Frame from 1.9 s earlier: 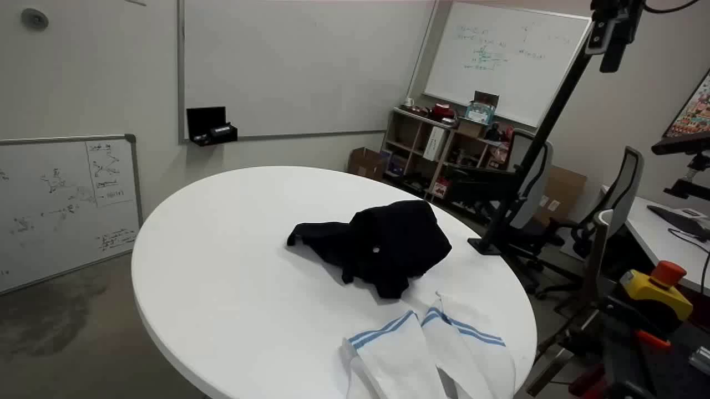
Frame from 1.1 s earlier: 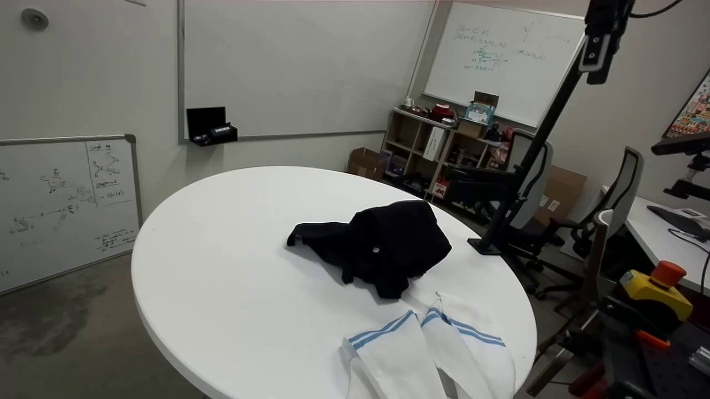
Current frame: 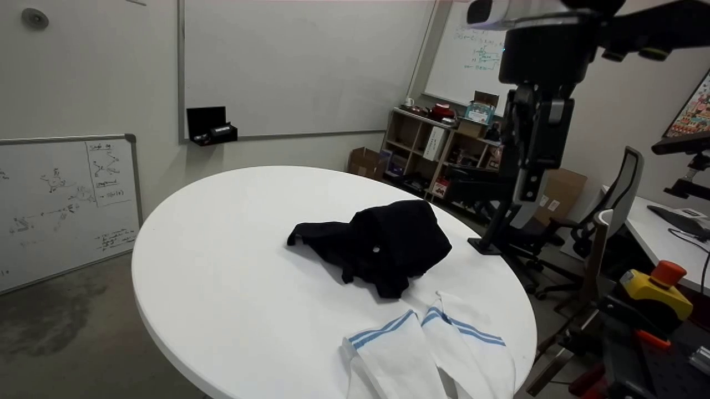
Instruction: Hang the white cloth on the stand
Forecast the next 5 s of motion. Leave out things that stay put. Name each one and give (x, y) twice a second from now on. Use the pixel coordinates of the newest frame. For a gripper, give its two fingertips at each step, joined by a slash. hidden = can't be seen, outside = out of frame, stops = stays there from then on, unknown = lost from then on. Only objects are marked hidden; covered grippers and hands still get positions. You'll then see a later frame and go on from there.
gripper: (506, 173)/(522, 199) (463, 230)/(469, 271) (457, 267)/(460, 316) (451, 285)/(449, 338) (434, 287)/(421, 344) (440, 302)/(426, 359) (440, 302)/(427, 359) (439, 323)/(425, 385) (441, 336)/outside (437, 348)/outside (421, 374)/outside

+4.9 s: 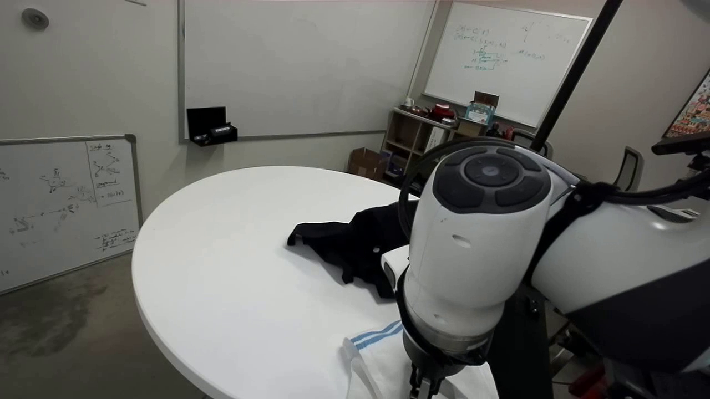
white cloth with blue stripes: (430, 367) (429, 369) (428, 369) (431, 359) (480, 320) (520, 274) (534, 213) (551, 184) (551, 161) (549, 140) (520, 138)
gripper: (424, 369)/outside (416, 387)/(416, 388) (407, 375)/(407, 376) (428, 341)/(428, 343) (514, 287)/(514, 289) (577, 182)/(577, 183) (616, 104)/(615, 105) (641, 52)/(639, 53) (657, 18)/(656, 19) (623, 18)/(622, 19) (580, 28)/(579, 28)

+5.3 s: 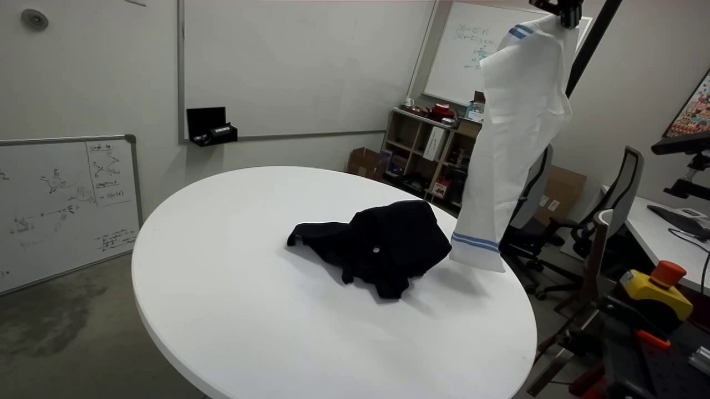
white cloth with blue stripes: (511, 136) (506, 140) (504, 147) (503, 157) (502, 163) (496, 168) (487, 169) (480, 167) (478, 167) (472, 175) (469, 201)
gripper: (571, 24)/(571, 24) (558, 31)/(557, 31) (555, 39)/(554, 40) (547, 52)/(547, 53) (540, 61)/(540, 61) (533, 70)/(533, 71) (494, 71)/(493, 72) (476, 69)/(475, 69) (476, 69)/(475, 70) (476, 69)/(475, 70) (480, 65)/(472, 75)

